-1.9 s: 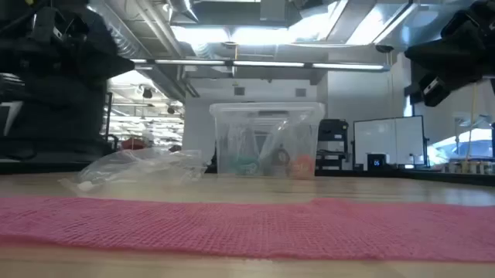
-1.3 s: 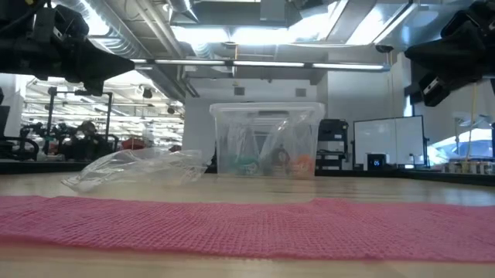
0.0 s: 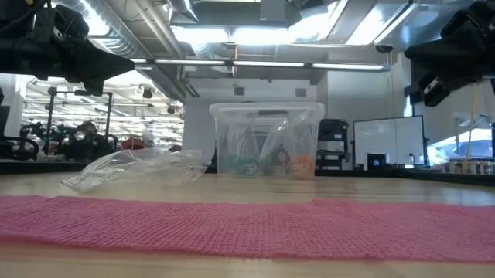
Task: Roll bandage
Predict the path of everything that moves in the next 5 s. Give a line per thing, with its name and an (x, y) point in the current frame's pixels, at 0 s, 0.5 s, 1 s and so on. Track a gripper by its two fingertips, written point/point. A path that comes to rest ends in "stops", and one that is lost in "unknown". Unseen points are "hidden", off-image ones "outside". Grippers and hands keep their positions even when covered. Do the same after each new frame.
robot's left gripper: (136, 70)/(135, 70) (136, 70)/(135, 70) (136, 70)/(135, 70) (136, 70)/(136, 70) (132, 14)/(132, 14) (165, 12)/(165, 11) (202, 20)/(202, 20) (203, 14)/(203, 14) (202, 24)/(202, 24) stops
robot's right gripper: (409, 56)/(407, 58) (409, 56)/(407, 58) (409, 56)/(407, 58) (404, 57)/(403, 58) (395, 37)/(395, 39) (391, 4)/(390, 6) outside outside outside outside outside

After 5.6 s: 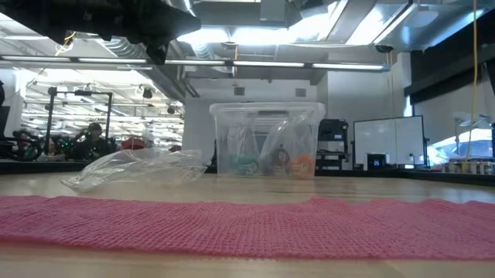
pink bandage: (247, 227) (248, 227) (251, 225) (251, 225) (251, 225) (266, 223) (295, 216) (251, 196) (224, 156) (251, 158) (249, 159)
robot's left gripper: (202, 26)/(201, 26) (201, 26)/(201, 26) (201, 27)/(201, 27) (201, 27)/(201, 27) (201, 27)/(201, 27) (201, 27)/(201, 27) (209, 11)/(209, 11) (219, 3)/(219, 3) (221, 8)/outside (235, 30)/(236, 20) (251, 22)/(251, 15)
robot's right gripper: outside outside outside outside outside outside outside (391, 34)/(391, 34) (351, 43)/(351, 43) (331, 41)/(331, 41) (315, 47)/(315, 47)

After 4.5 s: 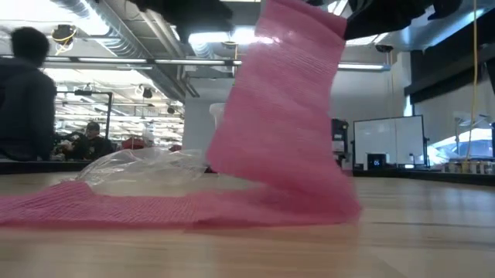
pink bandage: (251, 158) (249, 159) (251, 156) (250, 154) (249, 152) (248, 151) (246, 150) (244, 148) (193, 132) (165, 124) (174, 123)
robot's left gripper: (235, 30)/(236, 20) (251, 22)/(251, 15) (251, 23)/(250, 16) (250, 19)/(250, 14) (248, 22)/(247, 18) (248, 16)/(247, 10) (248, 19)/(247, 14) (244, 15)/(244, 15) outside outside outside
robot's right gripper: (331, 41)/(331, 41) (315, 47)/(315, 47) (312, 41)/(311, 41) (311, 42)/(311, 42) (311, 43)/(311, 43) (307, 41)/(307, 41) (298, 40)/(298, 40) (311, 31)/(310, 33) (358, 5)/(351, 18) outside/(306, 20) (281, 4)/(282, 29)

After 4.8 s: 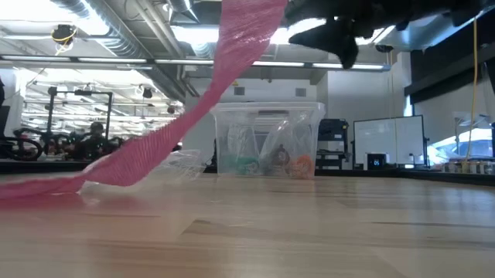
pink bandage: (178, 124) (169, 123) (170, 123) (262, 133) (275, 129) (280, 128) (282, 129) (281, 123) (272, 115) (263, 106) (267, 102)
robot's left gripper: outside outside outside outside outside outside outside outside outside (269, 4)/(269, 4) outside
robot's right gripper: (286, 10)/(287, 34) (263, 16)/(267, 37) (289, 9)/(289, 9) (328, 1)/(327, 3) outside/(339, 18) (300, 28)/(301, 41) (284, 34)/(283, 38) outside outside outside outside

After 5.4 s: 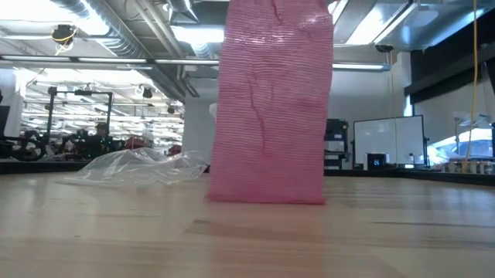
pink bandage: (272, 100) (269, 94) (272, 99) (274, 99) (279, 97) (286, 98) (289, 96) (296, 77) (330, 14) (321, 59) (305, 102)
robot's left gripper: outside outside (267, 51)/(267, 51) (265, 50)/(265, 50) (270, 46)/(270, 46) (277, 17)/(277, 17) (279, 15)/(279, 15) (278, 14)/(279, 14) (273, 14)/(273, 13) (267, 27)/(267, 27) (268, 23)/(269, 23)
robot's right gripper: outside (284, 87)/(288, 93) (291, 85)/(293, 95) (364, 21)/(353, 43) (339, 16)/(340, 24) (401, 18)/(380, 48) (333, 71)/(329, 86) (325, 34)/(324, 38) outside outside (415, 14)/(392, 40)

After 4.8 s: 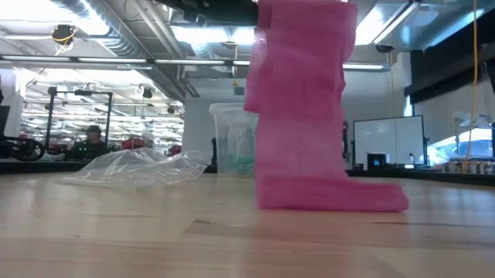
pink bandage: (305, 104) (306, 99) (306, 99) (339, 45) (299, 32) (317, 25) (331, 32) (299, 57) (303, 82) stops
robot's left gripper: (268, 24)/(268, 24) (269, 21)/(269, 21) (269, 19)/(270, 19) (268, 25)/(268, 25) (255, 25)/(255, 25) outside outside outside outside outside outside
robot's right gripper: outside (388, 109)/(375, 117) (338, 123)/(331, 129) outside outside (322, 47)/(322, 47) (336, 61)/(338, 61) (348, 37)/(346, 40) outside/(369, 13) outside outside/(319, 5)

